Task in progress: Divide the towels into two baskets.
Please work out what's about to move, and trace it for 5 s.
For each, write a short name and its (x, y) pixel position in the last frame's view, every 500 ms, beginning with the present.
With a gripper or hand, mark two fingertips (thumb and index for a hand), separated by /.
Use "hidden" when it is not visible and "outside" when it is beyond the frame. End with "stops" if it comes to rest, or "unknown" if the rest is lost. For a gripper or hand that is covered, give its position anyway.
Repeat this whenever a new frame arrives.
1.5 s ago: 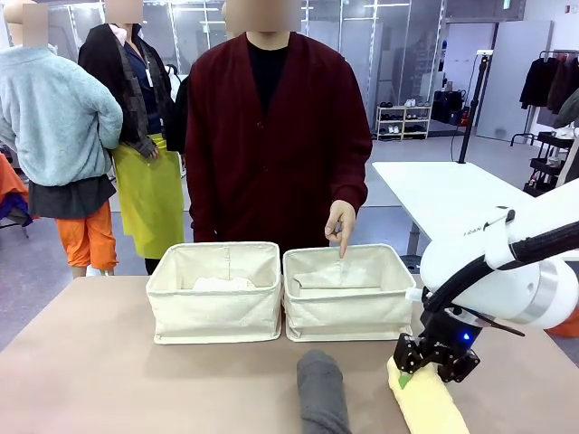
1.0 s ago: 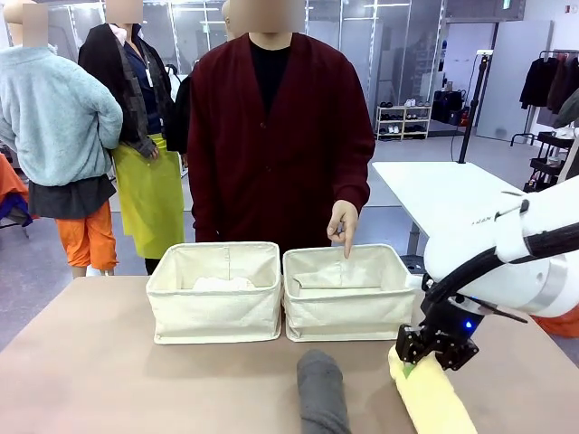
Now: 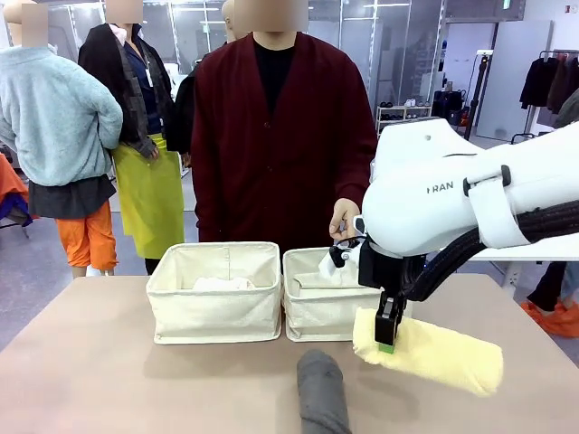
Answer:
rolled yellow towel: (427, 351) (401, 321) (375, 291) (356, 284) (342, 293) (333, 298) stops
robot's right gripper: (391, 338)/(386, 352) (393, 331)/(387, 344) (351, 273)/(349, 287) (333, 264)/(332, 275) (324, 259)/(324, 281) (324, 258)/(324, 282) (324, 260)/(324, 283) (324, 260)/(324, 283) (340, 265)/(338, 286) (409, 283)/(407, 297) (508, 290)/(519, 277)

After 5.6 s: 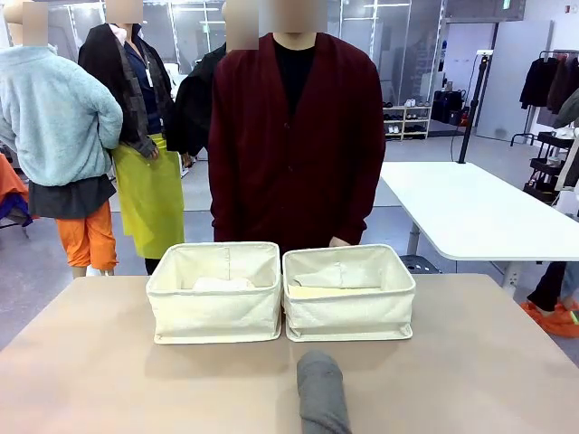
rolled dark gray towel: (323, 400) (323, 400) (323, 400) (323, 400) (323, 400) (323, 400) (323, 400) (323, 400) (323, 400) (327, 398) (341, 374)
human hand on the right: outside (339, 216)/(348, 237) (335, 226)/(350, 251) (333, 224)/(349, 250) (327, 225)/(344, 250) (326, 228)/(343, 251) stops
robot's right gripper: (573, 316)/outside (573, 316)/outside (570, 317)/(577, 280) (490, 324)/(470, 288) (414, 337)/(382, 303) (383, 389)/(341, 366) (359, 393)/(317, 373) (342, 395)/(300, 378) (321, 402)/(312, 399) (319, 398)/(311, 396) (335, 360)/(315, 359)

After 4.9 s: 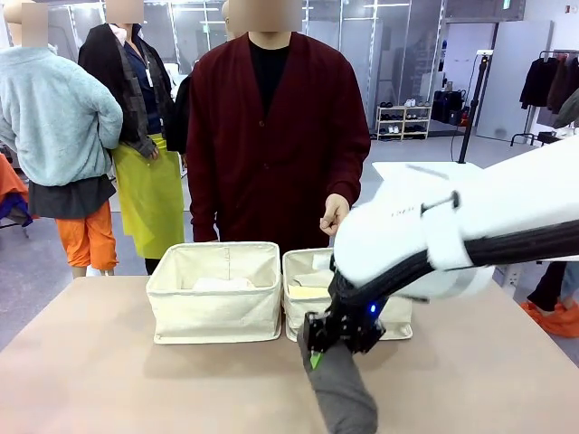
rolled dark gray towel: (338, 383) (352, 337) (365, 327) (366, 277) (357, 249) (352, 247) (352, 251) (343, 272) (339, 283) stops
robot's right gripper: (332, 372)/(311, 370) (334, 325)/(319, 333) (343, 319)/(336, 331) (352, 286)/(348, 300) (339, 235)/(339, 247) (337, 243)/(337, 253) (340, 237)/(340, 258) (341, 234)/(341, 258) stops

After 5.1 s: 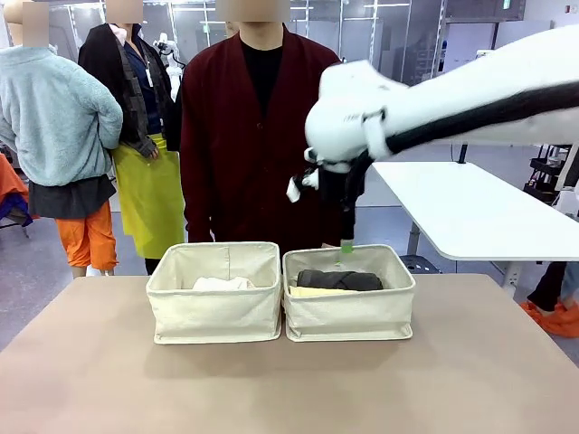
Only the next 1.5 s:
robot's right gripper: (348, 228)/(346, 249) (421, 228)/(417, 240) (500, 263)/(503, 259) (574, 300)/outside

